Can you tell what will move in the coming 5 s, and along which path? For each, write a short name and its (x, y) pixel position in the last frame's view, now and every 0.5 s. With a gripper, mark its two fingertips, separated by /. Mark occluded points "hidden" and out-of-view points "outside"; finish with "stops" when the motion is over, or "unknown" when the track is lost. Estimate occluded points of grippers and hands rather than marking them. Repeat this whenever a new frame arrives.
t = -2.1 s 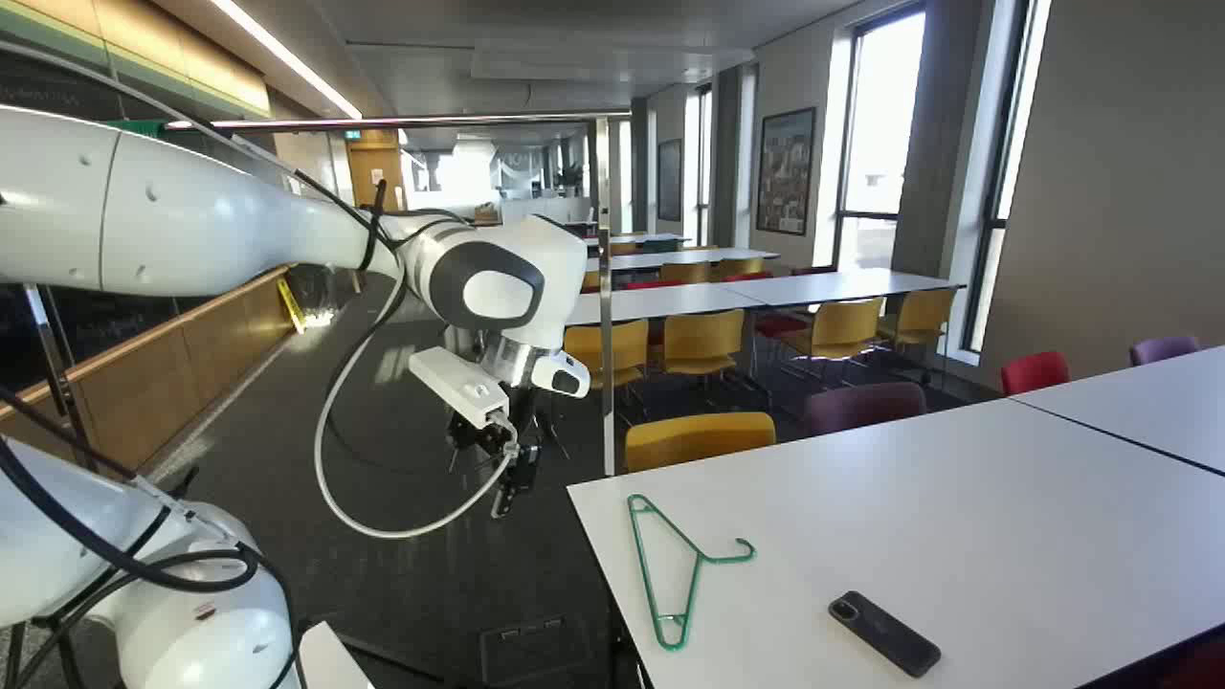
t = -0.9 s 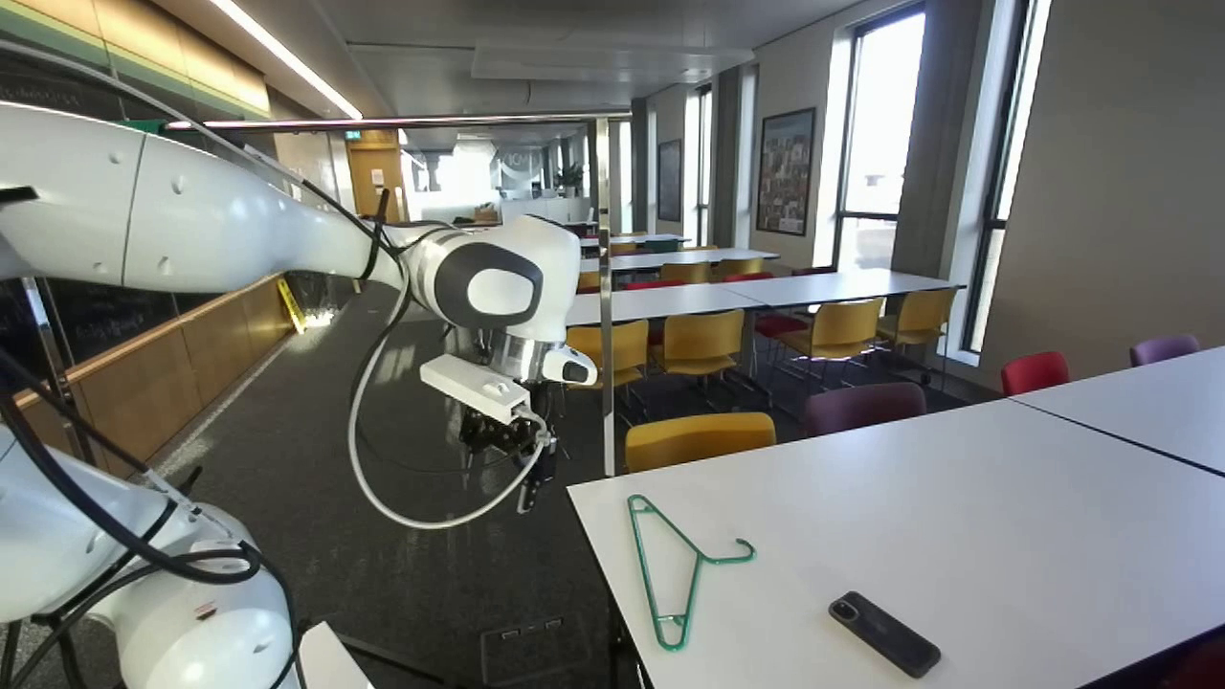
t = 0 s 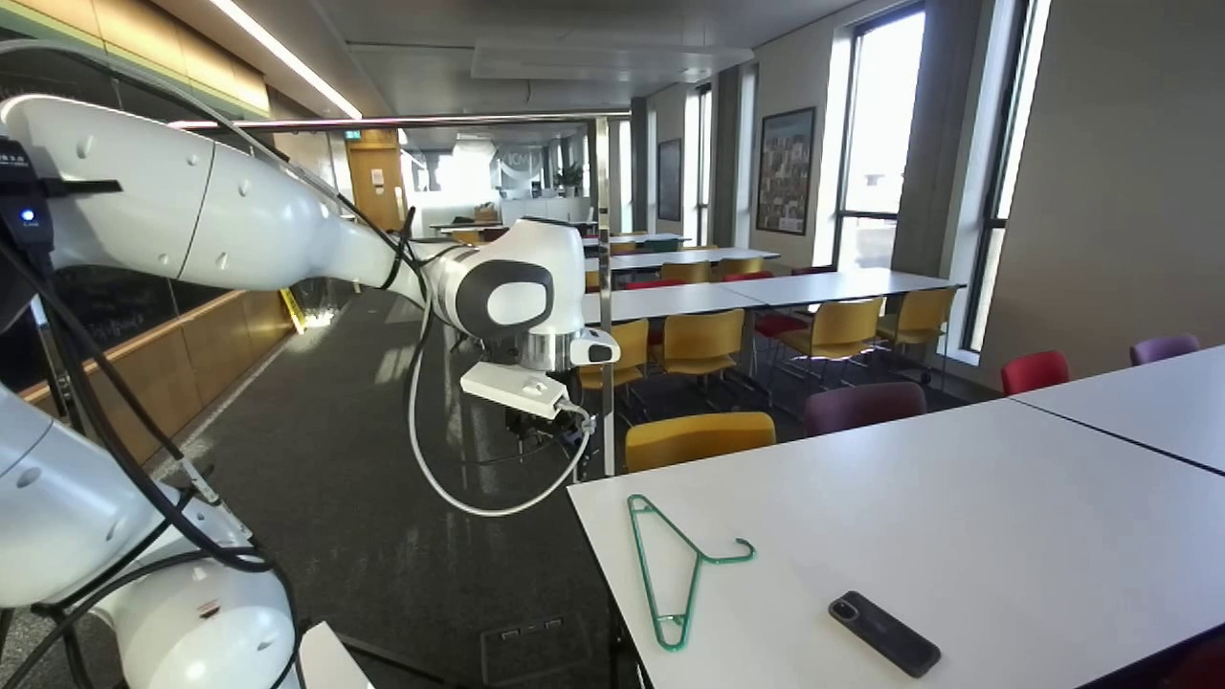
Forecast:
gripper: (581, 481)/(532, 462) (595, 458)/(542, 452) (624, 439)/(572, 448) (639, 456)/(590, 465) (641, 455)/(593, 464) (638, 469)/(590, 477) (647, 497)/(600, 502) (667, 518)/(622, 523) (670, 538)/(626, 544) stops

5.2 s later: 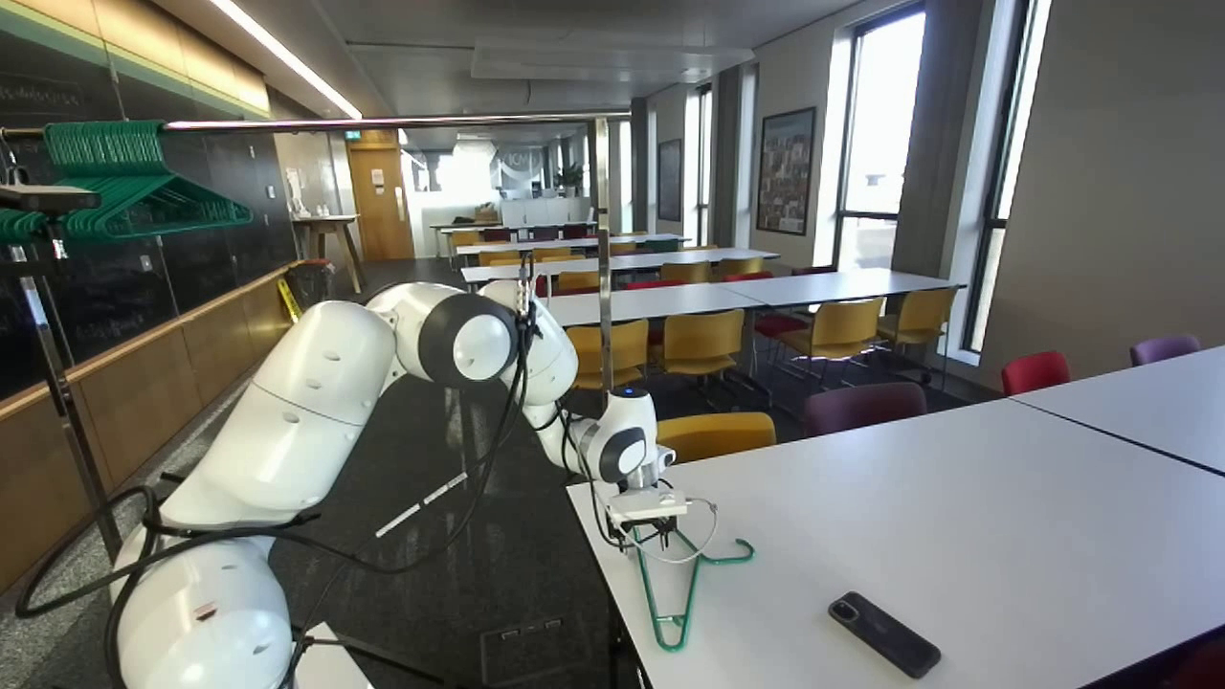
green plastic hanger: (680, 566) (685, 569) (688, 572) (689, 572) (690, 573) (691, 574) (682, 537) (669, 480) (645, 440) (617, 406) (595, 363)
gripper: (664, 546)/(628, 551) (654, 552)/(642, 554) (651, 552)/(650, 552) (661, 553)/(643, 555) (661, 557)/(641, 558) (653, 557)/(649, 557) (656, 535)/(651, 536) (638, 480)/(634, 482) (614, 449)/(610, 452) (587, 422)/(583, 425) (561, 385)/(558, 389)

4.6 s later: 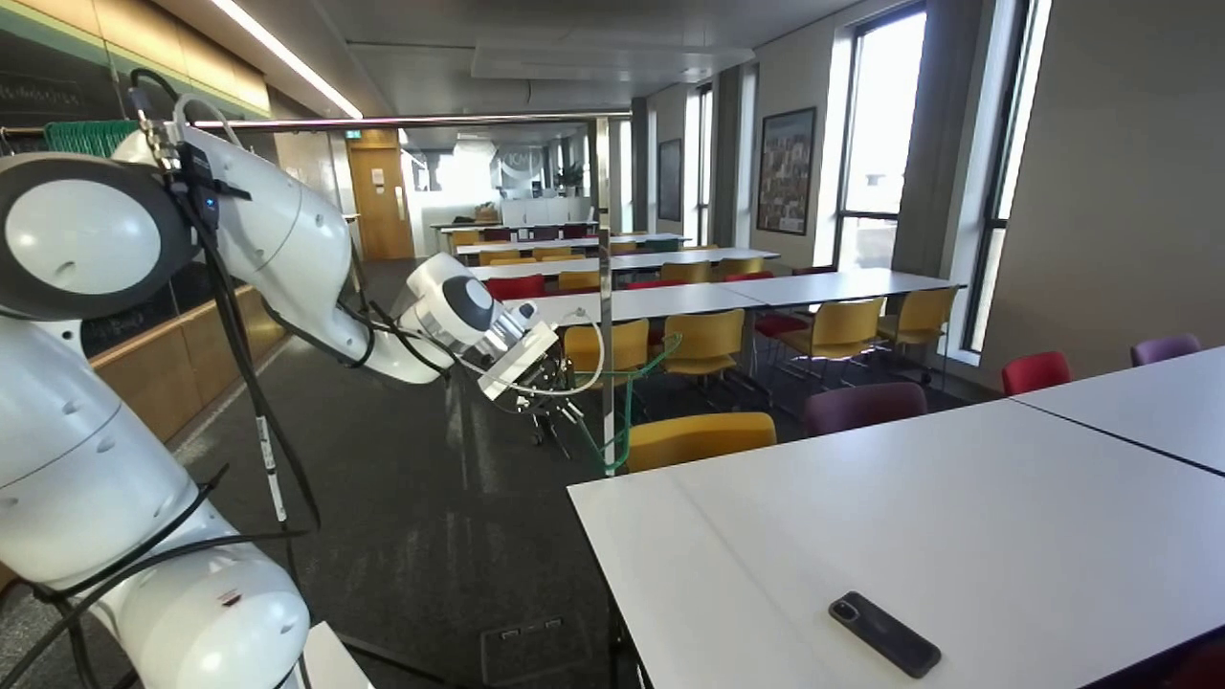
green plastic hanger: (611, 400) (591, 353) (569, 300) (553, 264) (548, 251) (541, 212) (531, 155) (548, 149) (558, 154) (559, 162) (560, 169)
gripper: (582, 415)/(579, 419) (558, 377)/(555, 381) (551, 330)/(549, 334) (536, 300)/(534, 304) (536, 301)/(535, 306) (541, 237)/(541, 242) (536, 172)/(537, 176) (553, 166)/(554, 170) (566, 171)/(567, 174) (562, 183)/(562, 186) (558, 197)/(558, 200)

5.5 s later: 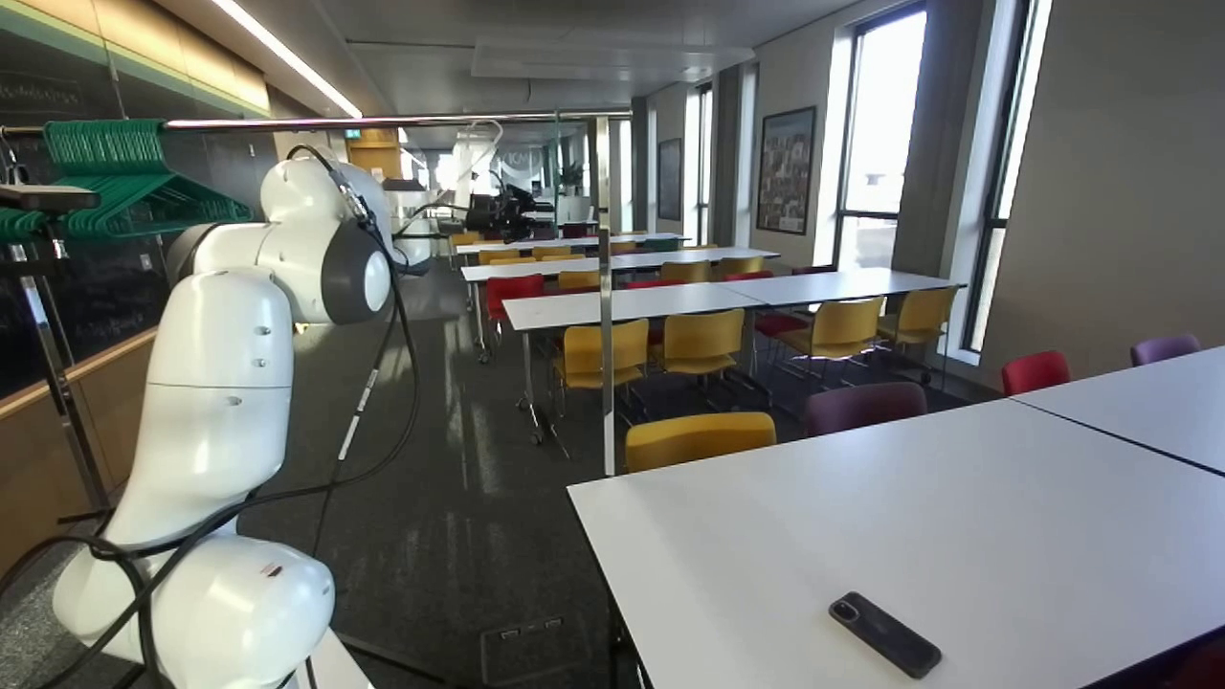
gripper: (554, 208)/(554, 220) (514, 207)/(513, 242) (473, 254)/(459, 290) (449, 289)/(422, 317) (432, 349)/(392, 362) (430, 374)/(385, 380) (429, 382)/(382, 389) (429, 382)/(381, 389) (463, 364)/(420, 383) (497, 319)/(468, 347) (512, 298)/(498, 328)

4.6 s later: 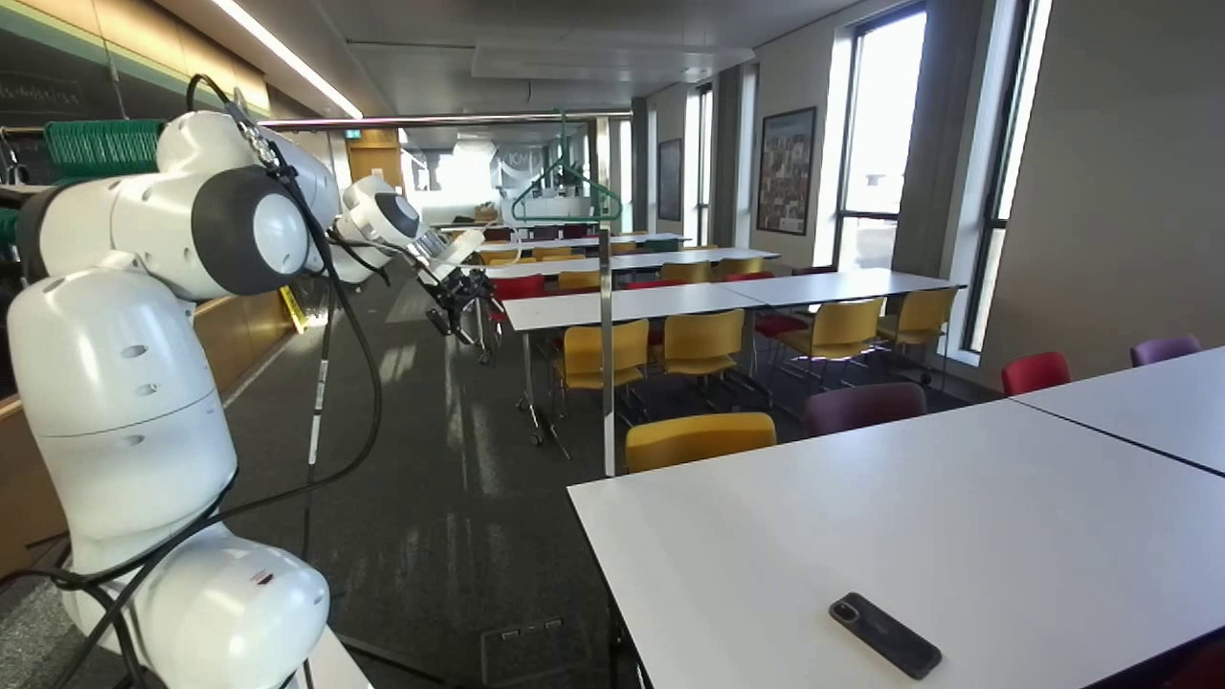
green plastic hanger: (567, 182) (568, 182) (567, 182) (567, 182) (567, 182) (567, 182) (566, 182) (565, 182) (565, 182) (555, 175) (545, 168)
gripper: (501, 313)/(475, 342) (514, 295)/(502, 324) (520, 270)/(524, 295) (530, 259)/(535, 285) (535, 244)/(543, 271) (558, 245)/(560, 280) (548, 234)/(550, 271) (550, 202)/(558, 239) (570, 201)/(575, 226) (566, 214)/(567, 219) (555, 216)/(555, 218)

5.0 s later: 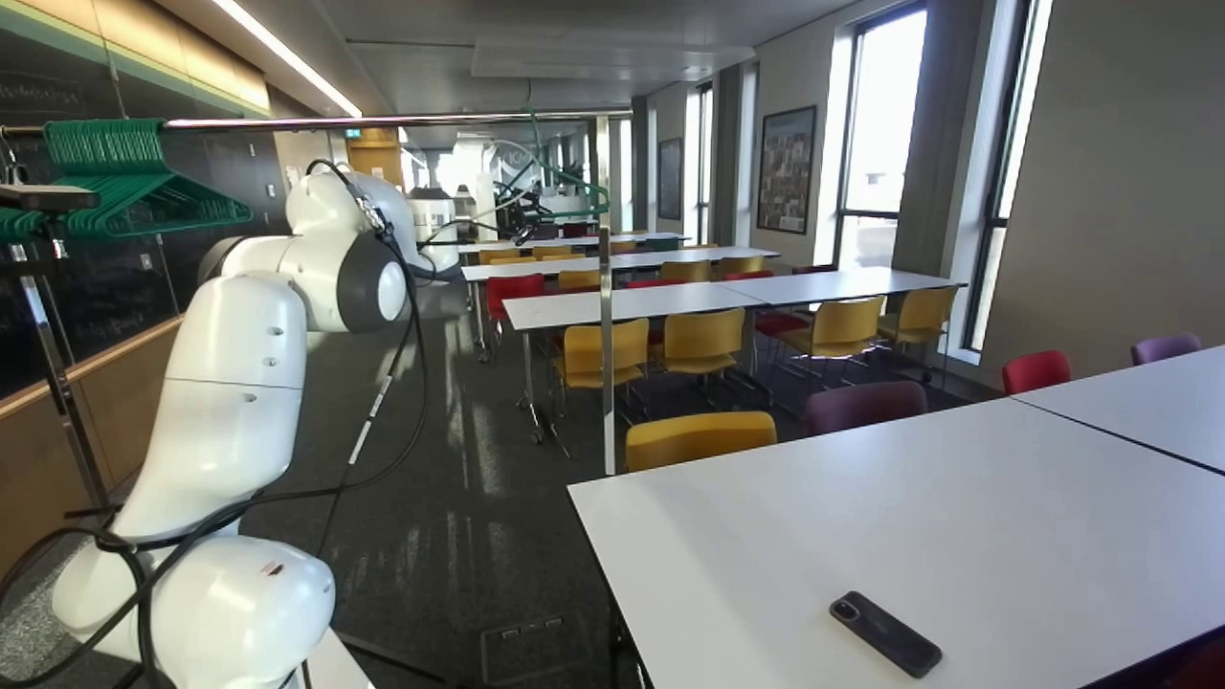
green plastic hanger: (545, 168) (528, 165) (528, 165) (528, 164) (527, 163) (526, 163) (526, 161) (524, 161) (522, 162) (522, 172) (530, 221)
gripper: (555, 216)/(555, 218) (549, 213)/(550, 232) (547, 215)/(548, 233) (542, 211)/(541, 248) (534, 216)/(533, 249) (534, 217)/(534, 228) (537, 216)/(537, 220) (534, 207)/(534, 212) (526, 181)/(527, 185) (526, 206)/(525, 210) (529, 235)/(528, 240)

